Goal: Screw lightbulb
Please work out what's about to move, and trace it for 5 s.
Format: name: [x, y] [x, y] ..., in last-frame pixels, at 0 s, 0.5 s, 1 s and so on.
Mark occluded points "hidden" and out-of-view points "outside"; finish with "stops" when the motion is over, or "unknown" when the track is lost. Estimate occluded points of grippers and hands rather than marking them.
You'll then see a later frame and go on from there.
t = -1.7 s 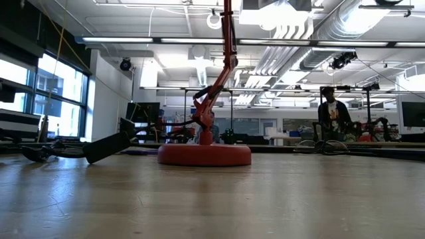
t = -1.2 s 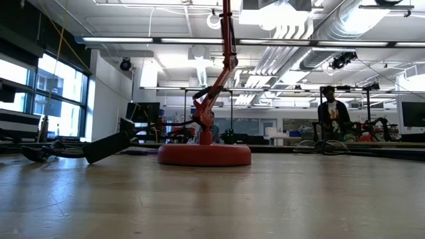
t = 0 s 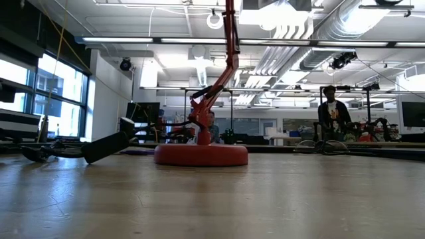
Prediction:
red desk lamp: [209, 110] [208, 110] [208, 110] [208, 110] [208, 110] [209, 110] [213, 110] [218, 111] stops

